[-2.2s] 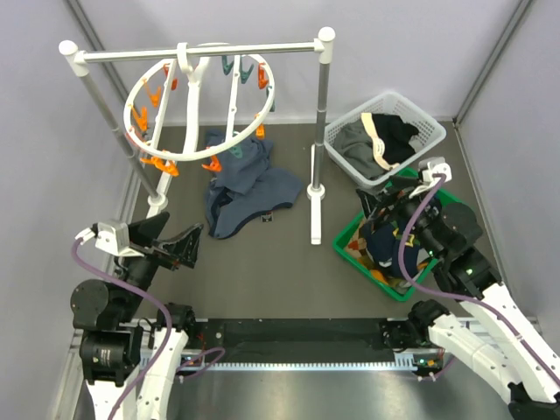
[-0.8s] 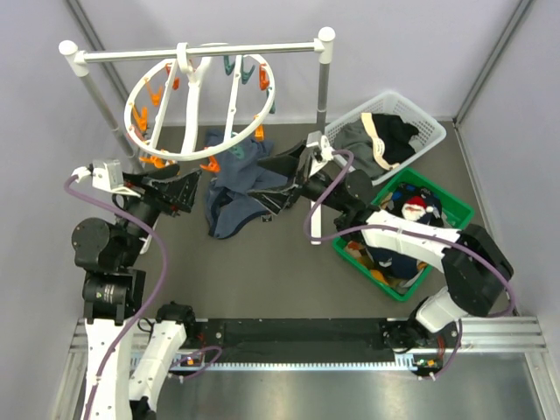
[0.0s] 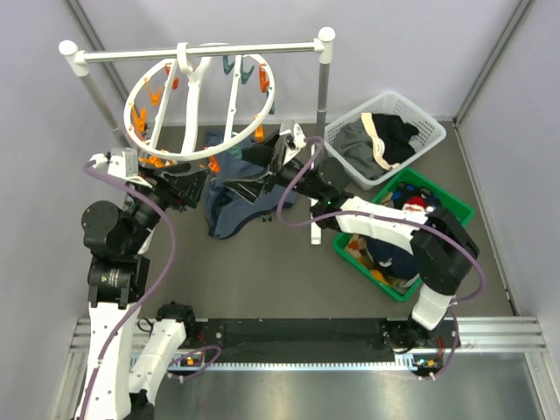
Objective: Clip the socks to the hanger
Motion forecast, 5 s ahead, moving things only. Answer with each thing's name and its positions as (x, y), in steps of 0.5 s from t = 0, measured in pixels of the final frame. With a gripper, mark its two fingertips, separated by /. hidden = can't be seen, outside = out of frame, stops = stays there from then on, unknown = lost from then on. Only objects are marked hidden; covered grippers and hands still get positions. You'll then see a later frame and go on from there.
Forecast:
white round clip hanger: (199, 107) (199, 107) (200, 106) (202, 105) (206, 103) (211, 100) (213, 98) (214, 95) stops
robot's left gripper: (190, 163)/(208, 166) (199, 163)/(204, 164) (201, 162)/(201, 162) (201, 160)/(201, 160) (196, 162)/(205, 163) (186, 165)/(206, 166) (191, 156)/(206, 155) stops
robot's right gripper: (222, 180)/(231, 153) (216, 181)/(222, 154) (212, 178)/(216, 153) (210, 174)/(212, 156) (208, 170)/(209, 166) stops

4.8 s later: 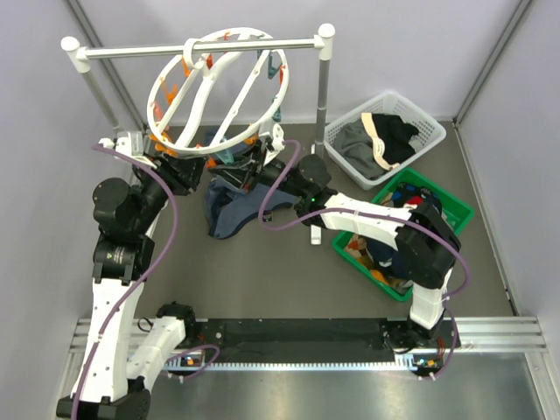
navy Santa sock: (406, 238) (406, 238) (406, 238) (406, 238) (406, 238) (406, 238) (406, 238) (406, 238) (406, 238) (405, 235) (377, 226)
robot's right gripper: (208, 167)/(210, 163) (209, 165)/(211, 161) (207, 167)/(208, 163) (209, 168)/(211, 164) (233, 199)/(249, 178) (329, 211)/(361, 207) (407, 182)/(434, 189) (411, 195)/(428, 199) (417, 211)/(418, 211) (421, 195)/(421, 195) (377, 191)/(377, 191)

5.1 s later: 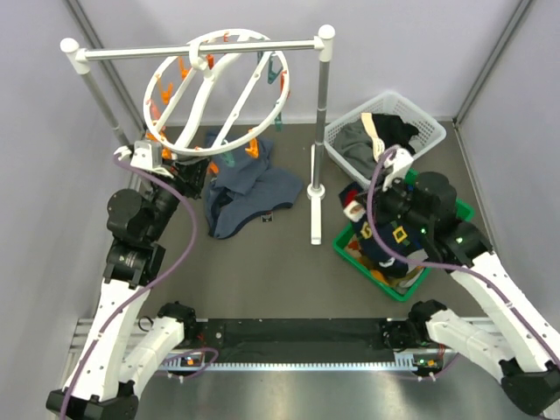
navy Santa sock: (365, 223) (288, 219) (255, 207) (244, 198) (243, 197) (240, 195) (237, 194) (237, 191) (230, 187) (225, 191) (226, 194)
robot's left gripper: (206, 155)/(208, 155) (210, 152)/(212, 152) (215, 153)/(217, 153) (217, 153)/(218, 153) (217, 153)/(219, 153) (219, 155)/(221, 156) (213, 156)/(225, 158) (204, 154)/(224, 156) stops
robot's right gripper: (356, 195)/(356, 195) (283, 202)/(284, 202) (250, 184)/(250, 184) (239, 179)/(239, 179) (239, 179)/(239, 178) (234, 173)/(234, 172) (233, 171)/(233, 170) (230, 174)/(237, 158) (247, 171)/(257, 153) (244, 159)/(254, 141) (240, 155)/(244, 145)

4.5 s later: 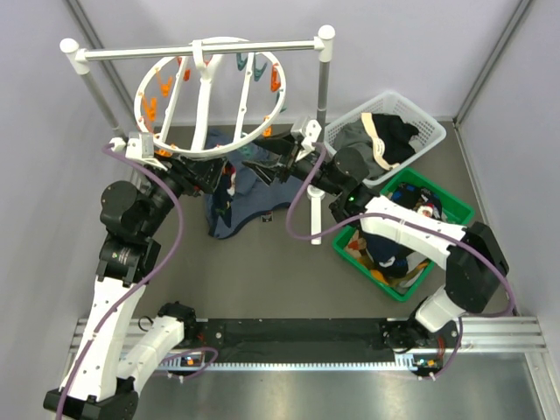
white round clip hanger: (209, 100) (209, 101) (207, 102) (209, 101) (219, 97) (222, 97) (223, 95) (221, 91) (223, 89) (222, 85) (225, 80)
navy Santa sock: (225, 192) (227, 194) (229, 197) (227, 196) (217, 186) (216, 181) (209, 179) (211, 183) (219, 185) (213, 185) (220, 185)
robot's left gripper: (203, 154)/(224, 155) (204, 152)/(225, 155) (200, 155)/(223, 160) (207, 168)/(226, 182) (222, 163)/(239, 165) (222, 154)/(235, 155) (226, 146)/(235, 147) (227, 144)/(234, 144) (225, 146)/(237, 145) (227, 146)/(231, 146) (231, 143)/(236, 143)
robot's right gripper: (243, 158)/(253, 140) (240, 154)/(244, 146) (239, 155)/(240, 152) (234, 161)/(236, 158) (230, 167)/(232, 164) (229, 166)/(230, 164) (228, 162)/(230, 159) (228, 159)/(230, 156) (226, 159)/(228, 156) (226, 159)/(229, 156) (237, 192)/(252, 176)

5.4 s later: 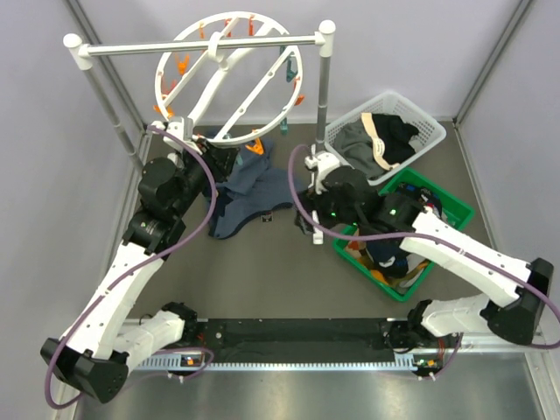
white round clip hanger: (228, 81) (236, 82) (238, 82) (238, 82) (239, 83) (240, 84) stops
navy Santa sock: (400, 234) (400, 234) (400, 234) (399, 233) (394, 230) (371, 218) (313, 210) (278, 211) (267, 206) (267, 203) (267, 200)
robot's right gripper: (296, 219)/(322, 205) (400, 209)/(426, 216) (423, 210)/(433, 216) (422, 210)/(428, 214) (425, 208)/(426, 208) (371, 185)/(371, 185) (290, 194)/(291, 194) (268, 184)/(268, 184) (263, 182)/(263, 181) (263, 179)/(263, 178) (261, 175)/(262, 175)

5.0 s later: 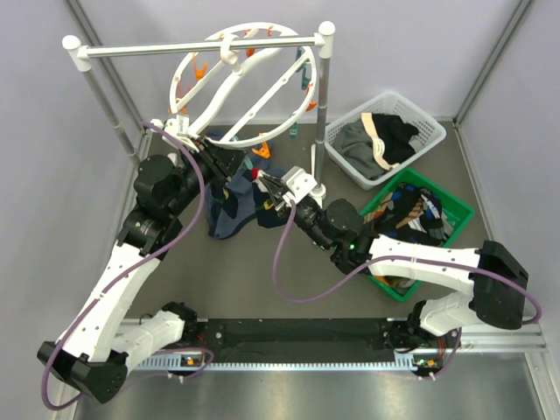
navy Santa sock: (267, 199) (268, 199) (269, 198) (265, 197) (265, 195) (266, 193) (265, 192) (263, 190) (257, 188) (248, 187) (239, 185)
robot's left gripper: (242, 150)/(245, 150) (241, 150)/(245, 150) (240, 149)/(244, 148) (242, 149)/(246, 147) (242, 148)/(245, 147) (242, 148)/(245, 147) (244, 148)/(247, 147) (245, 148)/(248, 147) (243, 150)/(247, 149) (238, 153)/(251, 150) (223, 152)/(244, 147)
robot's right gripper: (261, 175)/(262, 175) (263, 173)/(264, 173) (269, 174)/(270, 174) (263, 179)/(264, 179) (267, 174)/(268, 174) (269, 172)/(270, 171) (264, 172)/(265, 172) (263, 172)/(264, 172) (257, 171)/(258, 170) (251, 171)/(251, 170) (248, 173)/(262, 162)

